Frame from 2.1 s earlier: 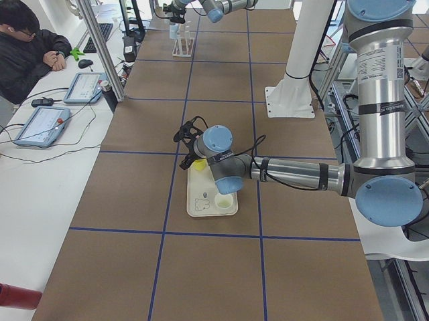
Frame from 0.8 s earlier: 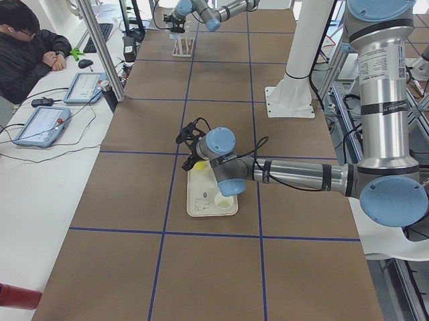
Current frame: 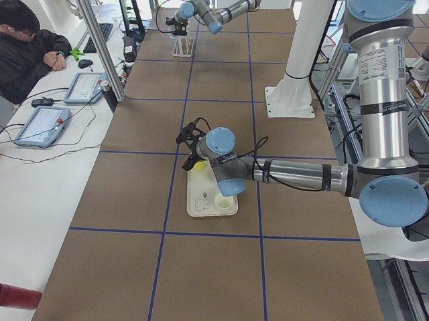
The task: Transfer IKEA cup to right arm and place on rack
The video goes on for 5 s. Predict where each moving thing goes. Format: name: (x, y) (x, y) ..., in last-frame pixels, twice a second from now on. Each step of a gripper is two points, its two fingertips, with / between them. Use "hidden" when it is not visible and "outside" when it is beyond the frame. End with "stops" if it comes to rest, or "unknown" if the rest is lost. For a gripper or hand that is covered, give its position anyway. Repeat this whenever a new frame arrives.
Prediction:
yellow cup: (200, 162) (200, 162) (200, 162) (200, 162) (200, 162) (199, 161) (198, 161) (197, 159) (195, 157) (192, 149) (194, 130)
robot's left gripper: (186, 164)/(199, 148) (186, 164)/(199, 148) (185, 165)/(199, 149) (183, 163)/(195, 147) (188, 157)/(197, 141) (192, 162)/(199, 146) (190, 165)/(195, 154) (192, 163)/(193, 159) (192, 162)/(193, 160) (190, 158)/(190, 158) (187, 133)/(187, 133)
robot's right gripper: (179, 27)/(170, 26) (180, 27)/(168, 25) (180, 27)/(167, 23) (186, 33)/(174, 26) (191, 41)/(180, 32) (193, 45)/(183, 36) (194, 46)/(184, 38) (194, 46)/(184, 39) (194, 47)/(184, 39) (195, 48)/(185, 40) (198, 56)/(188, 49)

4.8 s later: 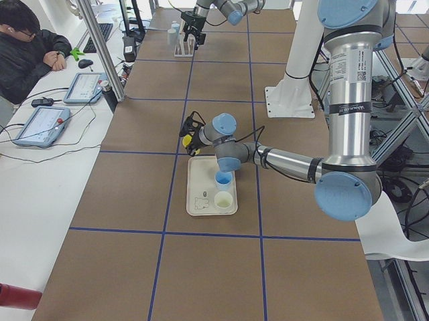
yellow cup: (190, 144) (197, 114) (204, 84) (209, 61) (208, 63) (207, 65) (206, 68) (205, 70) stops
robot's left gripper: (188, 148)/(188, 148) (190, 116)/(190, 116) (201, 83)/(201, 83) (213, 69)/(213, 68) (211, 72)/(211, 72) (209, 76)/(209, 76) (207, 79)/(207, 78) (206, 81)/(206, 81) (207, 81)/(207, 81) (207, 82)/(207, 82) (208, 85)/(208, 85)
robot's right gripper: (196, 50)/(186, 43) (201, 63)/(190, 57) (208, 75)/(196, 69) (215, 82)/(203, 77) (220, 83)/(207, 78) stops

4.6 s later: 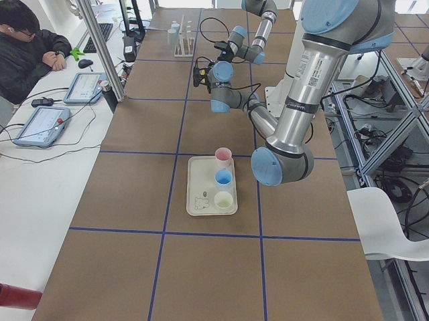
yellow cup: (205, 72) (205, 72) (206, 73) (206, 73) (205, 72) (204, 71) (202, 68) (197, 54) (191, 31) (184, 8) (177, 2)
robot's left gripper: (208, 83)/(208, 83) (209, 85)/(209, 84) (209, 84)/(209, 84) (210, 84)/(210, 84) (209, 85)/(210, 81) (202, 98)/(205, 81) (189, 121)/(197, 105) (183, 136)/(193, 119) (174, 151)/(186, 135) (176, 154)/(188, 138) (177, 155)/(189, 139)
robot's right gripper: (220, 82)/(207, 78) (220, 82)/(207, 77) (220, 82)/(207, 77) (219, 82)/(208, 78) (218, 82)/(208, 78) (217, 81)/(208, 77) (211, 77)/(203, 72) (206, 63)/(199, 56) (197, 36)/(190, 28) (191, 6)/(182, 1) outside

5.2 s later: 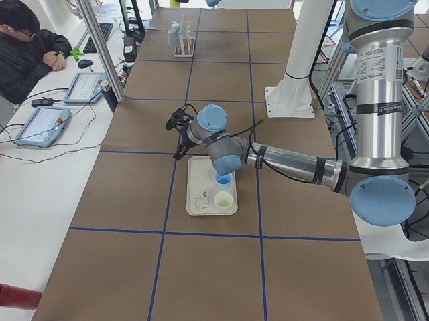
yellow cup: (174, 1) (174, 6) (173, 10) (173, 14) (173, 16) (173, 17) (174, 19) stops
robot's right gripper: (180, 0)/outside (178, 5)/(170, 6) (178, 9)/(169, 9) (179, 12)/(170, 13) (179, 13)/(171, 14) stops

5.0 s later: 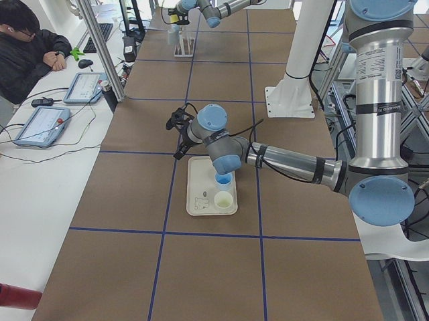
pale green cup: (224, 202) (224, 202) (224, 202) (224, 202) (224, 202) (224, 202) (224, 202) (224, 202) (222, 201) (219, 199) (216, 197)
robot's left gripper: (177, 154)/(189, 138) (177, 154)/(189, 138) (178, 154)/(190, 138) (177, 153)/(189, 137) (175, 159)/(186, 143) (192, 176)/(203, 160) (206, 197)/(216, 181) (211, 210)/(221, 193) (214, 212)/(224, 198) (218, 206)/(219, 204) (216, 203)/(216, 203)
robot's right gripper: (180, 15)/(171, 16) (180, 15)/(171, 16) (179, 15)/(170, 15) (181, 17)/(169, 14) (189, 24)/(177, 17) (200, 31)/(189, 24) (205, 37)/(195, 31) stops

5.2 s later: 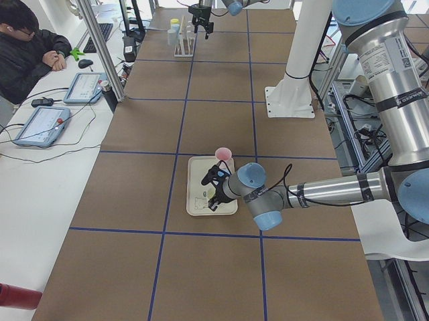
pale green cup: (215, 196) (196, 164) (200, 129) (208, 94) (215, 62) (215, 63) (216, 65) (217, 66) (216, 67) stops
robot's left gripper: (210, 202)/(210, 201) (190, 169)/(190, 169) (193, 120)/(194, 120) (208, 84)/(209, 84) (220, 69)/(220, 69) (222, 70)/(222, 70) (222, 72)/(222, 72) (221, 76)/(221, 75) (220, 76)/(220, 76) stops
robot's right gripper: (207, 40)/(197, 34) (209, 48)/(198, 43) (213, 61)/(202, 56) (223, 70)/(210, 66) (228, 75)/(215, 70) (229, 77)/(215, 73) stops

